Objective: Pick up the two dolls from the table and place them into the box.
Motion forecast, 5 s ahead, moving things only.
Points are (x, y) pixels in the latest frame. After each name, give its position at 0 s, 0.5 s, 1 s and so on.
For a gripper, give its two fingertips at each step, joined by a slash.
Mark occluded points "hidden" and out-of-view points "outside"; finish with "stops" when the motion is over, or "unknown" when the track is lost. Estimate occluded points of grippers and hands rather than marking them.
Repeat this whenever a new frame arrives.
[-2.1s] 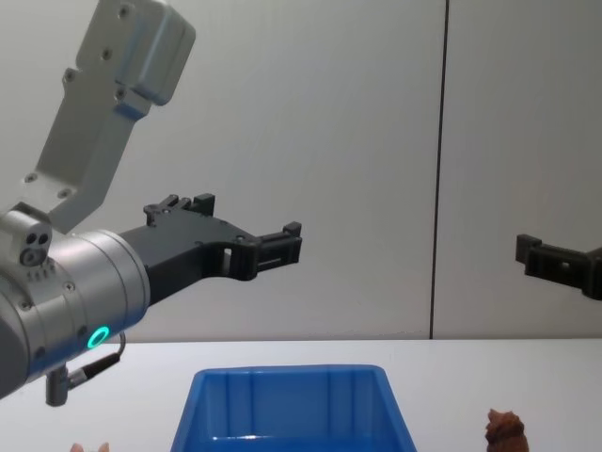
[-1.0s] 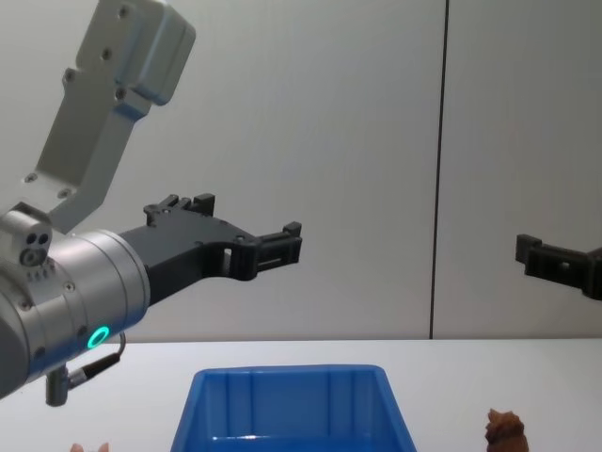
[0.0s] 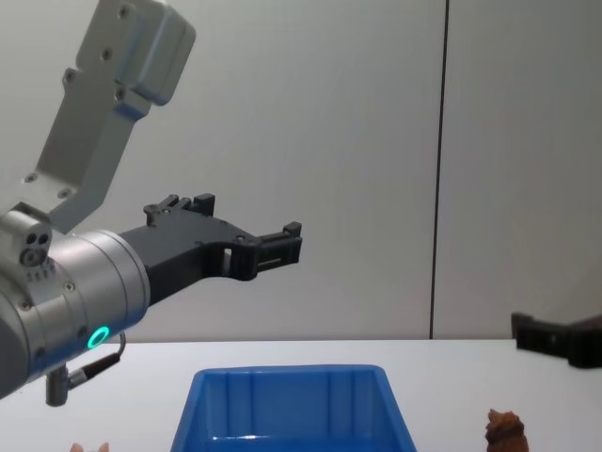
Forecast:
brown dog figurine: (508, 439) (508, 439) (508, 439) (509, 439) (509, 437) (499, 412) (453, 333) (358, 309) (257, 437) stops
right gripper: (521, 327)/(600, 309) (508, 378)/(594, 368) (496, 426)/(584, 423) (495, 450)/(568, 450) (505, 450)/(544, 450) (500, 447)/(537, 434) (454, 367)/(492, 356) (362, 338)/(403, 325) (281, 358)/(346, 332) (316, 353)/(399, 323) (410, 357)/(493, 329)

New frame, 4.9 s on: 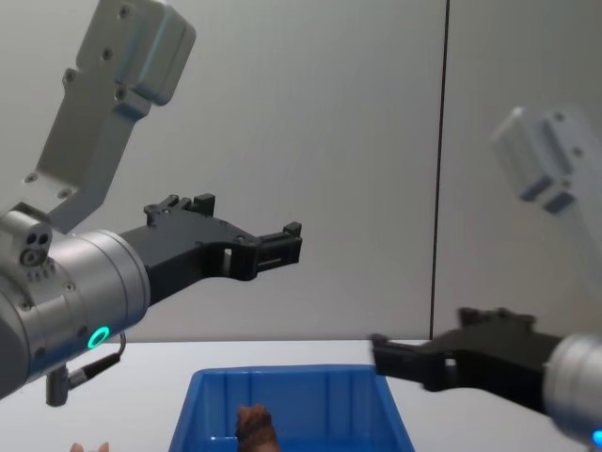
round blue toy: hidden hidden hidden hidden hidden hidden (567, 429) (488, 389) (407, 362) (330, 398) (303, 436)
right gripper: (379, 348)/(468, 320) (496, 380)/(564, 354) (555, 415)/(600, 392) (576, 450)/(600, 432) outside outside (556, 427)/(574, 417) (475, 381)/(504, 372) (391, 349)/(431, 341) (325, 371)/(373, 354) (329, 379)/(394, 351)

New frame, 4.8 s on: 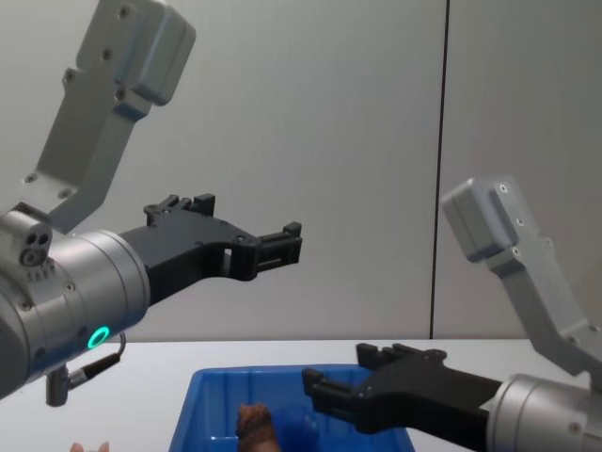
round blue toy: (295, 430) (314, 445) stops
pink pig figurine: (89, 450) (89, 450) (89, 450) (89, 450) (89, 450) (89, 450) (89, 450) (89, 450) (90, 450) (91, 447) (94, 421)
left gripper: (293, 235)/(205, 206) (293, 235)/(205, 206) (278, 240)/(188, 213) (257, 251)/(165, 227) (210, 296)/(111, 279) (157, 366)/(50, 355) (130, 417)/(21, 409) (127, 450)/(26, 450) (119, 450)/(44, 450) (105, 450)/(62, 450) (108, 437)/(68, 435)
right gripper: (311, 381)/(366, 355) (356, 377)/(435, 346) (413, 375)/(500, 349) (461, 374)/(554, 351) (472, 374)/(565, 352) (475, 373)/(568, 352) stops

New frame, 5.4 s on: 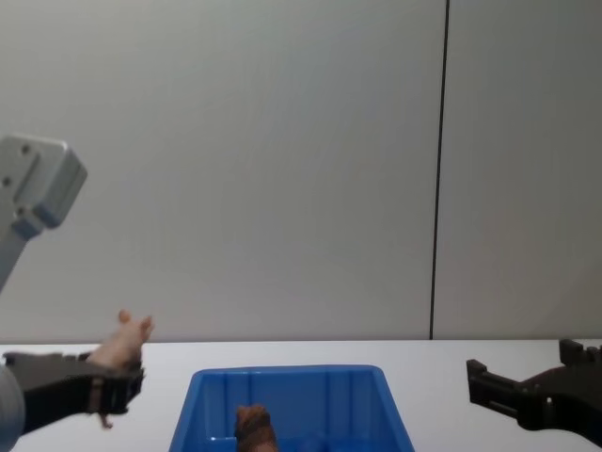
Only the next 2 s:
brown dog figurine: (256, 435) (256, 435) (261, 433) (277, 428) (279, 428)
round blue toy: (313, 446) (313, 446) (317, 446) (327, 444) (327, 444)
pink pig figurine: (118, 360) (181, 369) (231, 377) hidden hidden
left gripper: (134, 376)/(94, 367) (198, 329)/(154, 320) (261, 290)/(208, 279) (299, 281)/(225, 261) (302, 273)/(221, 248)

